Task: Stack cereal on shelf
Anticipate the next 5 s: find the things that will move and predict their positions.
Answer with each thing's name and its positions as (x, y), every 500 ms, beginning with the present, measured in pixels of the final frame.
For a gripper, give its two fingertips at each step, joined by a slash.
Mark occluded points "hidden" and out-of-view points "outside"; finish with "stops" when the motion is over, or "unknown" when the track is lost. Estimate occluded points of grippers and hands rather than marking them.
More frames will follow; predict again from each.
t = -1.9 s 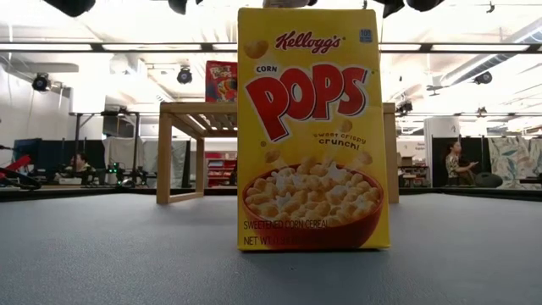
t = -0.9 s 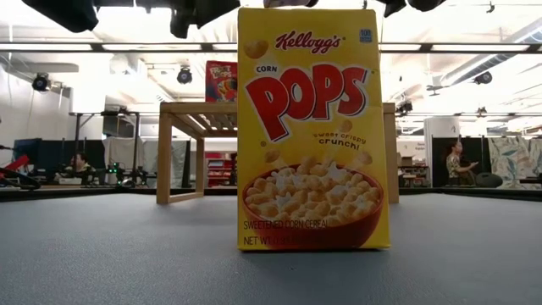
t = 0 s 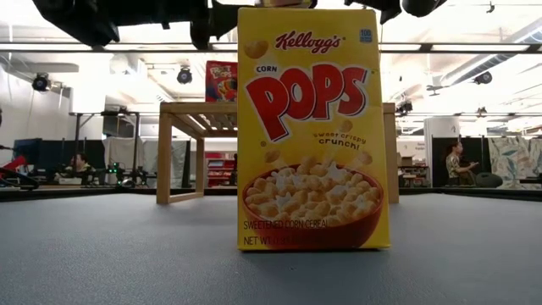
yellow Corn Pops box: (286, 8) (286, 9) (286, 10) (285, 10) (285, 10) (286, 10) (275, 11) (273, 15) (287, 20) (289, 25) (290, 29)
robot's left gripper: (255, 7)/outside (255, 10)/outside (257, 5)/outside (257, 12)/outside (258, 8)/outside (259, 13)/outside (254, 29)/(258, 18) (252, 38)/(255, 29) (265, 44)/(269, 37) stops
robot's right gripper: outside outside outside outside outside outside outside outside outside outside outside/(296, 11)

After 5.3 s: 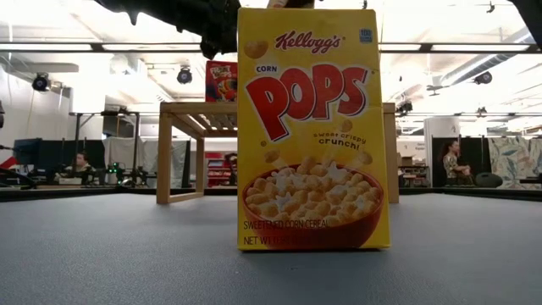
robot's left gripper: (264, 44)/(268, 37) (264, 44)/(268, 37) (262, 46)/(267, 38) (241, 46)/(249, 33) (212, 34)/(217, 16) (210, 36)/(215, 16) (210, 36)/(215, 16) (210, 38)/(215, 18) (210, 42)/(215, 22) (210, 44)/(214, 25) (210, 37)/(212, 15)
robot's right gripper: (301, 4)/(293, 17) (300, 8)/(293, 18) (299, 11)/(294, 18) (297, 28)/(295, 33) (292, 43)/(291, 47) (292, 62)/(291, 66) (289, 74)/(287, 78) (294, 59)/(292, 66) (300, 40)/(299, 48) outside outside

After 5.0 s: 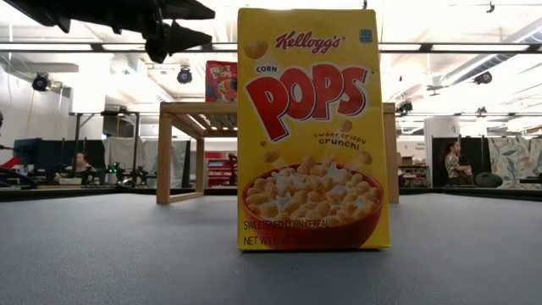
robot's left gripper: (210, 37)/(212, 15) (211, 37)/(211, 13) (222, 48)/(222, 23) (233, 39)/(230, 8) outside outside outside outside outside outside (223, 31)/outside
robot's right gripper: outside outside/(365, 6) (391, 0)/(380, 13) outside/(385, 0) outside outside outside outside outside stops

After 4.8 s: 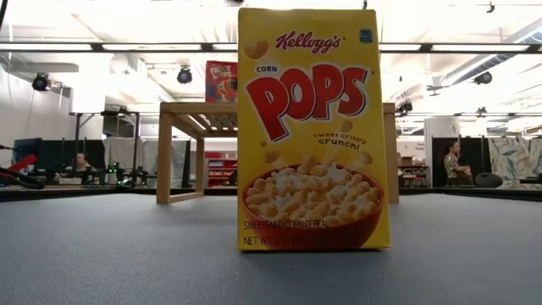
yellow Corn Pops box: (311, 130) (311, 130) (311, 130) (310, 130) (310, 130) (308, 126) (295, 105) (283, 56) (280, 50) (279, 45) (279, 53)
robot's left gripper: (240, 1)/outside outside (279, 37)/outside (293, 49)/outside (270, 109)/(273, 61) (267, 103)/(268, 76) (265, 93)/(265, 71) (254, 38)/(253, 23) (261, 35)/(261, 27) (262, 40)/(261, 32) (261, 41)/(260, 34)

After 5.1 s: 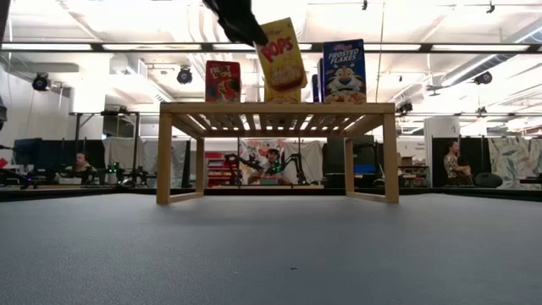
yellow Corn Pops box: (279, 55) (285, 68) (285, 71) stops
robot's left gripper: (264, 47)/(263, 41) (274, 53)/(273, 46) (272, 66)/(272, 59) (272, 67)/(273, 56) (257, 48)/(257, 35) outside outside (187, 25)/outside (183, 20)/outside (178, 50)/(165, 20) (178, 45)/(165, 15)

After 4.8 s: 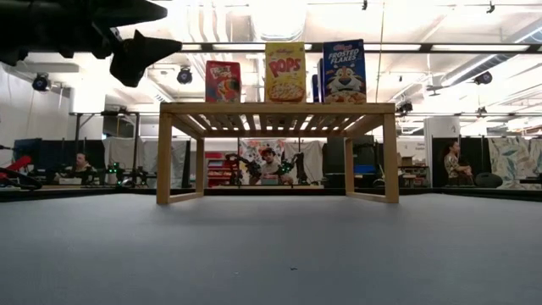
robot's left gripper: (178, 45)/(165, 16) (178, 45)/(165, 16) (181, 54)/(168, 27) (181, 55)/(168, 27) (181, 56)/(168, 27) (181, 55)/(168, 26) (181, 55)/(168, 25) (181, 55)/(168, 25) (179, 53)/(166, 22) (178, 18)/outside outside

